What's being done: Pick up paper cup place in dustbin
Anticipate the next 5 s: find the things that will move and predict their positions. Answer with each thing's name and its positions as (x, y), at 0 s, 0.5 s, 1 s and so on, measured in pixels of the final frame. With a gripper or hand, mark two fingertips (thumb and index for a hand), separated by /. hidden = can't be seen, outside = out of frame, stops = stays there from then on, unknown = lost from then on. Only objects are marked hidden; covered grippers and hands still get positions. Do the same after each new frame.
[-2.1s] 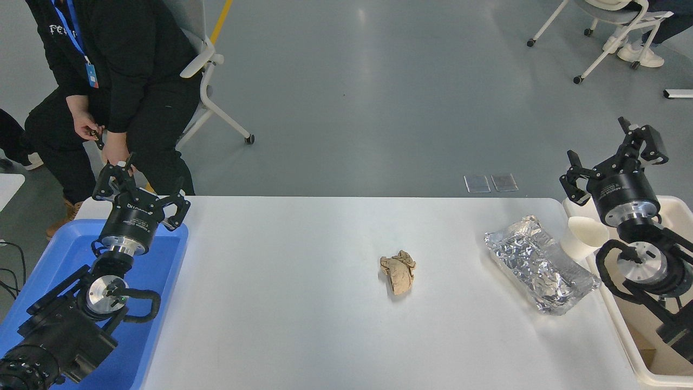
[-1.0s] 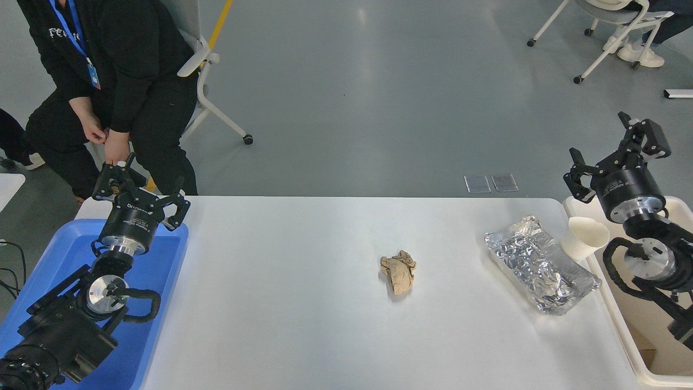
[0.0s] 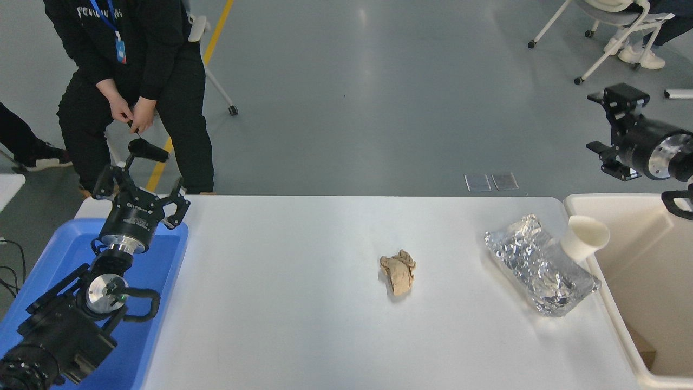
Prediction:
white paper cup: (585, 237) (585, 237) (585, 237) (585, 237) (585, 237) (585, 237) (585, 237) (585, 237) (586, 242) (584, 229) (612, 184)
black folded umbrella: (148, 151) (150, 145) (148, 147) (143, 165) (140, 158) (147, 159) (142, 158) (142, 167) (148, 158) stops
left hand: (132, 115)/(128, 121) (137, 107)/(133, 114) (134, 113)/(130, 120) (129, 122)/(123, 129) (129, 122)/(124, 130) (134, 122)/(129, 129) (135, 123)/(129, 131) (136, 125)/(131, 134) (140, 127)/(134, 135) stops
right hand: (132, 124)/(136, 132) (137, 113)/(141, 123) (135, 119)/(140, 129) (128, 123)/(133, 132) (127, 121)/(132, 130) (130, 119)/(135, 128) (132, 116)/(137, 126) (147, 100)/(149, 110) stops
robot's right gripper: (592, 99)/(595, 145) (620, 100)/(660, 132) (574, 145)/(630, 164) (548, 193)/(608, 207) (573, 200)/(631, 210) (599, 212)/(652, 223) (603, 223)/(650, 241) (599, 239)/(632, 254) (598, 252)/(598, 252) (586, 246)/(586, 246) (628, 195)/(628, 195)

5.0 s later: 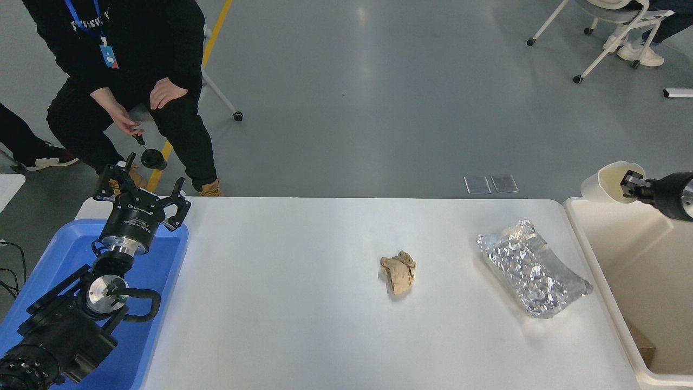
white paper cup: (613, 183) (623, 130) (635, 90) hidden hidden hidden (682, 277) hidden hidden hidden hidden
black folded umbrella: (154, 159) (154, 167) (143, 161) (159, 165) (149, 162) (162, 159) (137, 162) (167, 167) (141, 170) (162, 162) (140, 173)
robot's right gripper: (628, 194)/(628, 194) (649, 134)/(649, 134) (671, 96)/(671, 96) outside outside outside (686, 276)/outside (680, 255)/outside (615, 138)/(637, 174) (510, 115)/(547, 142) (490, 163)/(541, 181)

